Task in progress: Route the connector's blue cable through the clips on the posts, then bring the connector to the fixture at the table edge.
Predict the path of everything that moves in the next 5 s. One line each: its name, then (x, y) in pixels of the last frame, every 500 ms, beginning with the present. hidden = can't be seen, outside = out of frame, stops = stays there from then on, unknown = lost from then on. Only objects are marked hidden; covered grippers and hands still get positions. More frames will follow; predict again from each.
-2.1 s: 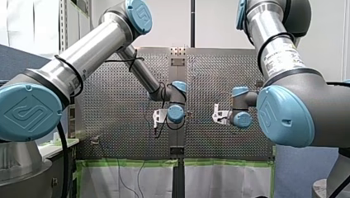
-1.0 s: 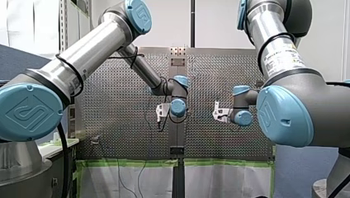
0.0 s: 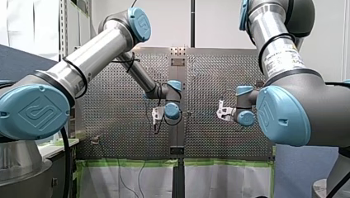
robot's left gripper: (175, 114) (174, 112) (174, 111) (174, 110) (175, 110) (174, 111) (173, 115) (178, 112) (183, 113) (184, 118) (186, 115)

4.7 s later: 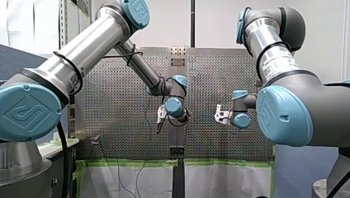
robot's left gripper: (185, 118) (186, 114) (186, 115) (186, 115) (186, 115) (190, 113) (189, 107) (183, 100) (177, 93) (171, 90) (165, 87)

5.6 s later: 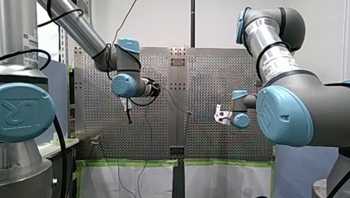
blue cable with connector: (153, 129) (153, 128) (155, 126) (157, 123) (160, 119) (162, 117) (164, 117) stops
robot's left gripper: (157, 89) (157, 104) stops
robot's right gripper: (227, 116) (232, 109) (234, 95) (238, 83) (247, 71) (257, 72) (264, 75) (268, 78) (267, 83) (264, 79) (265, 84)

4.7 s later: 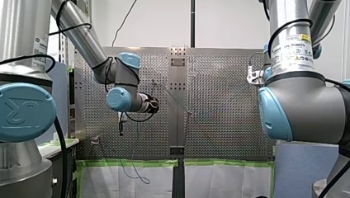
robot's right gripper: (265, 79) (264, 84) (263, 83) (263, 84) (260, 84) stops

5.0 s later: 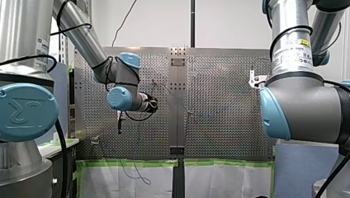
robot's left gripper: (155, 105) (155, 106) (155, 106) (155, 106) (155, 106) (155, 106) (155, 106) (156, 103) (150, 101) (145, 103) (146, 104)
robot's right gripper: (258, 83) (259, 83) (260, 83) (262, 83) (267, 83) (270, 86) (261, 80) (250, 84) (241, 88) (233, 93) (223, 97)

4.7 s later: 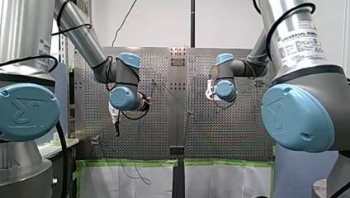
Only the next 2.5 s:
robot's right gripper: (230, 95) (218, 97) (204, 97) stops

